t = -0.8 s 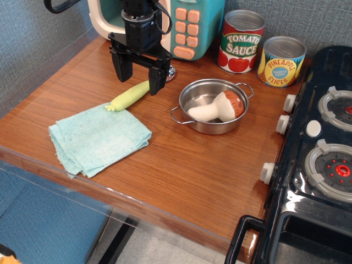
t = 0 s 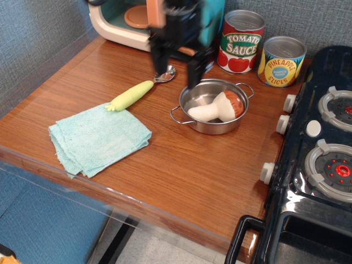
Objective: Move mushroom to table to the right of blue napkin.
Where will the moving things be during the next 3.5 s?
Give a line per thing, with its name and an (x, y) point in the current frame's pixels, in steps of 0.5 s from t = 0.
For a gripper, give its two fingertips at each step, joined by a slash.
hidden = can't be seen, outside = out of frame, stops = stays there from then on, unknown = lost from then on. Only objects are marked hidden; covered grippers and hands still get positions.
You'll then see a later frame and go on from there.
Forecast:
toy mushroom: (218, 107) (218, 107) (217, 107) (213, 101) (204, 97) (196, 118) (188, 139) (182, 155)
black robot gripper: (161, 74)/(192, 87) (194, 82)/(224, 100) (213, 90)/(238, 109) (210, 93)/(228, 109) (200, 87)/(220, 102) (188, 104)/(211, 124) (176, 121)/(203, 147) (166, 135)/(197, 164)

